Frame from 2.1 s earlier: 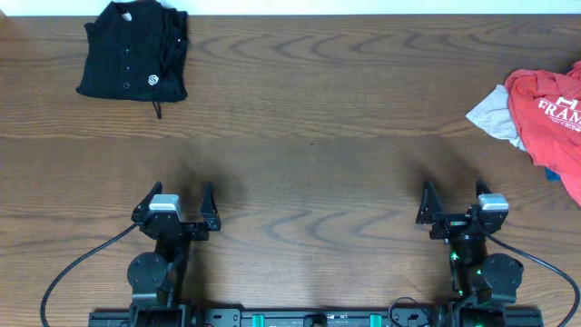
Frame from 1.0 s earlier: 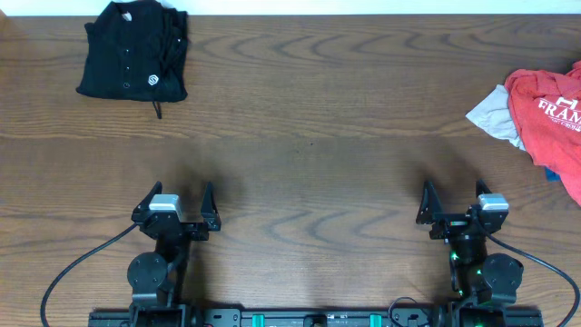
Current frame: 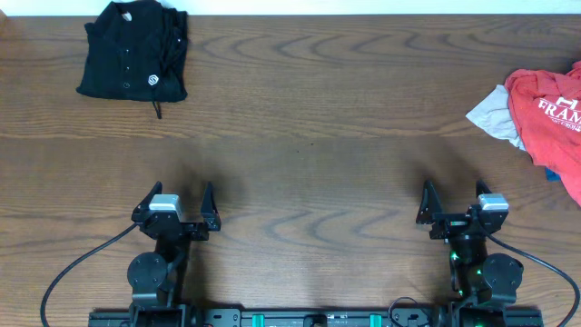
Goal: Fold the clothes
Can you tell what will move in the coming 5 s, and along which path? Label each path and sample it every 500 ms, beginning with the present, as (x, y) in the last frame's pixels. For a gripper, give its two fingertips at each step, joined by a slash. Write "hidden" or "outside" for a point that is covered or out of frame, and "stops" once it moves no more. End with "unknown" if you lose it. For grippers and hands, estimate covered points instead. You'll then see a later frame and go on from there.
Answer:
red t-shirt: (557, 123) (557, 123) (557, 123) (557, 123) (557, 123) (557, 123) (557, 123) (557, 123) (557, 123) (556, 124) (546, 126)
robot's right gripper: (427, 181)/(475, 180) (423, 181)/(465, 179) (425, 180)/(464, 167) (468, 118)/(519, 130) outside outside outside outside outside outside (566, 48)/(566, 48)

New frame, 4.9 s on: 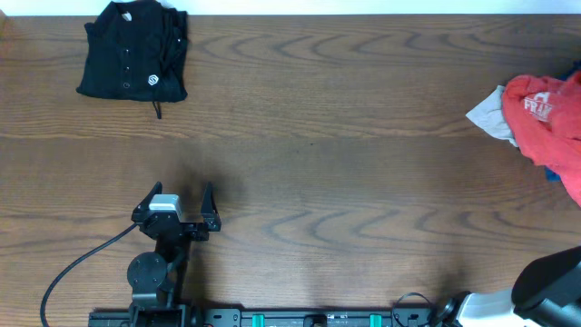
red t-shirt: (554, 125) (516, 130) (416, 145) (394, 135) (389, 133) stops
robot's left gripper: (165, 182)/(212, 183) (165, 182)/(212, 183) (165, 182)/(212, 183) (165, 182)/(212, 183) (165, 182)/(212, 183) (166, 181)/(213, 183) (202, 171)/(245, 195) (230, 156)/(264, 192) (272, 146)/(298, 172) (289, 156)/(327, 160) (304, 134)/(341, 124)
robot's right gripper: outside (462, 52)/(462, 52) (367, 70)/(367, 70) (313, 104)/(328, 104) (376, 85)/(421, 93) (444, 95)/(488, 116) (437, 111)/(480, 131) stops

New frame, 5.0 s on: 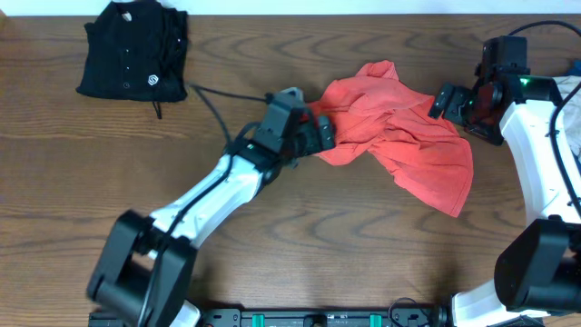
robot's left gripper: (302, 135)/(339, 126) (303, 147)/(340, 131) (307, 144)/(341, 125) (311, 147)/(343, 127) (311, 141)/(345, 121) (315, 140)/(348, 120) (318, 143)/(351, 122) (323, 139)/(345, 125) (332, 137)/(333, 137) (331, 121)/(332, 120) (324, 122)/(325, 121)
robot's right gripper: (435, 109)/(477, 128) (435, 110)/(477, 129) (435, 110)/(477, 129) (435, 110)/(477, 129) (435, 110)/(477, 129) (435, 110)/(477, 129) (435, 110)/(477, 129) (435, 110)/(477, 129) (436, 111)/(478, 130) (437, 110)/(480, 128) (419, 108)/(458, 128)

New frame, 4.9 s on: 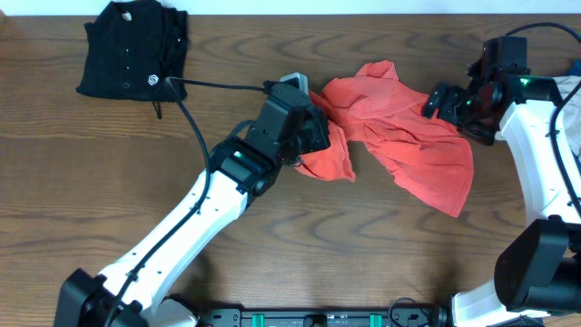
red t-shirt: (387, 134) (350, 149) (309, 166) (261, 136) (242, 127) (240, 125) (239, 125) (247, 121) (262, 110) stops
robot's left gripper: (326, 121)/(326, 121) (259, 116)/(259, 116) (233, 108)/(234, 108) (197, 16)/(198, 16) outside outside outside outside outside outside outside
robot's right gripper: (422, 109)/(461, 128) (414, 107)/(451, 127) (400, 107)/(435, 126) (397, 107)/(432, 125) (393, 100)/(427, 113) (347, 86)/(372, 103) (318, 102)/(334, 129) (285, 105)/(301, 136) (285, 96)/(299, 130) (290, 84)/(305, 120) (292, 67)/(306, 100)

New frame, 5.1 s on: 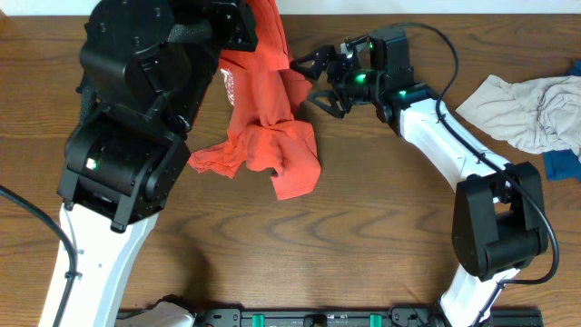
red t-shirt: (263, 108) (263, 109) (263, 110) (263, 111) (265, 111) (292, 99) (305, 110) (299, 133) (302, 152) (328, 166) (306, 176)
robot's left gripper: outside outside outside outside outside outside (183, 4)/(185, 5) (150, 37)/(152, 37) (125, 92)/(126, 92) (142, 100)/(143, 101) (91, 138)/(92, 138)
robot's right gripper: (292, 67)/(309, 95) (301, 108)/(328, 92) (291, 128)/(309, 103) (301, 121)/(301, 121) (311, 105)/(311, 105) (396, 55)/(396, 55) (471, 52)/(471, 52) (507, 62)/(507, 62) (552, 84)/(552, 84) (555, 93)/(555, 93) (565, 95)/(565, 95)

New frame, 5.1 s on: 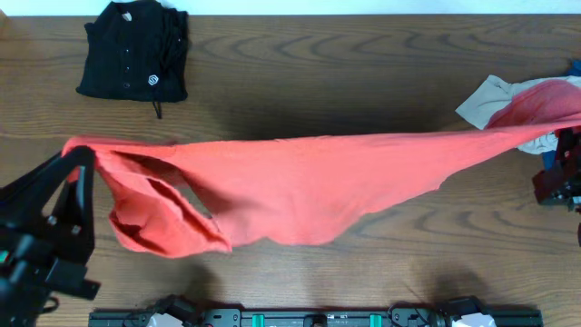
red t-shirt: (300, 178) (320, 150) (332, 137) (331, 143) stops
robot's left gripper: (99, 132)/(100, 133) (193, 37)/(195, 37) (217, 9)/(218, 9) (200, 31)/(238, 24) (183, 66)/(232, 61) (202, 109)/(247, 108) (210, 137)/(255, 136) (200, 144)/(253, 142) (207, 222)/(255, 212) (222, 255)/(261, 232) (227, 264)/(263, 239)
robot's right gripper: (562, 97)/(562, 97) (479, 42)/(479, 42) (425, 30)/(425, 30) (411, 45)/(457, 50) (414, 80)/(464, 84) (399, 101)/(447, 103) (394, 124)/(439, 127) (401, 132)/(447, 137) (409, 134)/(455, 141) (419, 133)/(465, 142) (425, 132)/(471, 143)

